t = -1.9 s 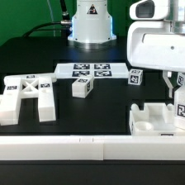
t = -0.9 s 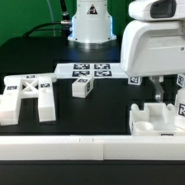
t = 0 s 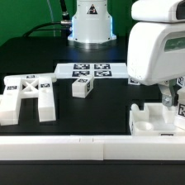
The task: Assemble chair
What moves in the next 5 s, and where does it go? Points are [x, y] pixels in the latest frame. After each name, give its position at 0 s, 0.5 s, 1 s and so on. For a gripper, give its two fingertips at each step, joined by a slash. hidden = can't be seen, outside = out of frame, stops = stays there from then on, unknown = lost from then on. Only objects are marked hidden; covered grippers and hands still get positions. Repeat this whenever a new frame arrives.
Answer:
white tagged chair leg: [183, 108] [183, 110] [183, 110] [183, 110] [183, 110] [183, 110] [183, 110] [183, 110] [183, 111] stops
gripper: [174, 103]/outside [177, 101]/outside [178, 101]/outside [179, 100]/outside [169, 99]/outside [167, 102]/outside [167, 106]/outside [168, 109]/outside [174, 105]/outside [174, 104]/outside [177, 102]/outside

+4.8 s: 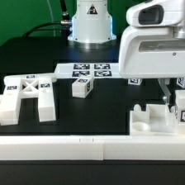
white chair seat: [160, 123] [160, 123] [160, 123] [160, 123] [160, 123] [160, 123] [160, 123] [158, 123] [153, 122] [149, 122] [145, 121]
white tagged chair leg: [183, 112] [183, 111] [182, 111] [183, 111] [183, 111] [183, 112] [183, 112] [181, 113] [174, 113] [168, 113] [163, 113]
gripper: [175, 103]/outside [179, 101]/outside [181, 100]/outside [167, 101]/outside [165, 105]/outside [166, 109]/outside [173, 107]/outside [176, 106]/outside [176, 104]/outside [166, 103]/outside [158, 103]/[175, 108]

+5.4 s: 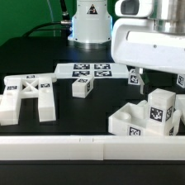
gripper: [151, 95]/outside [132, 72]/[169, 78] [132, 73]/[169, 79] [103, 58]/[138, 60] [80, 58]/[112, 60] [70, 62]/[101, 64] [57, 66]/[86, 68] [59, 66]/[87, 67] [62, 67]/[91, 65] [62, 69]/[91, 68] [61, 70]/[89, 72]

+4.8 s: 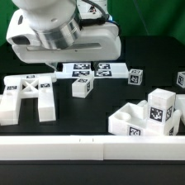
white tagged chair leg: [83, 86] [83, 86] [83, 86] [83, 86] [83, 86] [85, 84] [90, 77] [95, 71] [102, 69] [106, 72] [107, 77]
gripper: [62, 69]/[91, 69] [60, 71]/[89, 73] [61, 75]/[89, 77] [68, 83]/[96, 85] [72, 87]/[91, 88] [75, 85]/[87, 86] [89, 64]/[103, 66] [88, 67]/[102, 68] [94, 61]/[109, 62] [96, 65]/[113, 66] [97, 64]/[116, 63]

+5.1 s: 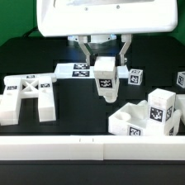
white tagged chair leg: [161, 113] [161, 113] [161, 113] [161, 113] [161, 113] [161, 113] [163, 111] stops
white tagged chair leg: [107, 78] [112, 77] [119, 79] [120, 84] [121, 89] [122, 93] [124, 96] [123, 100] stops
gripper: [97, 65]/[116, 64] [103, 61]/[122, 61] [110, 59]/[130, 59] [112, 63]/[131, 63] [113, 71]/[131, 71] [114, 74]/[132, 74] [116, 78]/[134, 78] [116, 83]/[134, 84] [111, 84]/[139, 85] [100, 70]/[141, 71] [101, 65]/[143, 65]

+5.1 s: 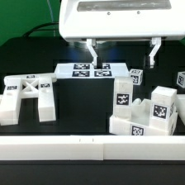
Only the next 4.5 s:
white chair seat: [144, 120] [144, 120] [144, 120] [144, 120] [143, 120] [148, 119] stops
white tagged chair leg: [163, 110] [163, 110] [163, 110] [163, 110] [162, 110] [168, 109] stops
white tagged chair leg: [123, 100] [123, 100] [123, 100] [122, 100] [120, 100] [125, 100] [127, 99] stops
gripper: [103, 67]/[144, 67] [105, 72]/[145, 71] [100, 81]/[140, 80] [108, 83]/[133, 83] [112, 83]/[129, 83] [121, 82]/[136, 85] [125, 82]/[136, 86] [120, 80]/[143, 89] [114, 81]/[148, 87] [110, 83]/[150, 85]

